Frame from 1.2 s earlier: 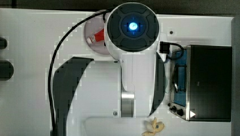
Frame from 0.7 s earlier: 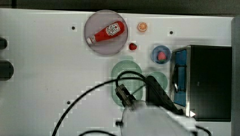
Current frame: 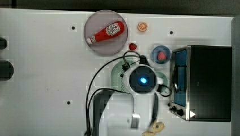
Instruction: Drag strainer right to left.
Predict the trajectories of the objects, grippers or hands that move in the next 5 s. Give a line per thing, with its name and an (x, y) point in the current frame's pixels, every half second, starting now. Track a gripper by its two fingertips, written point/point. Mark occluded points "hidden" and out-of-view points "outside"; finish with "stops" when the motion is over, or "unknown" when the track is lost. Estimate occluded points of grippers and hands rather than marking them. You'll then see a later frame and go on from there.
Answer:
green oval strainer: (127, 84) (127, 84) (126, 83) (121, 83) (114, 83) (111, 84) (103, 85) (91, 86) (83, 85) (73, 84) (63, 82)
gripper: (136, 88)/(127, 70) (123, 94)/(121, 79) (117, 84)/(115, 69) (114, 87)/(112, 72) (107, 88)/(104, 73) (101, 90)/(100, 75) (93, 91)/(93, 76) (77, 91)/(77, 75) (69, 91)/(70, 75) (59, 89)/(60, 74) (49, 84)/(50, 68)

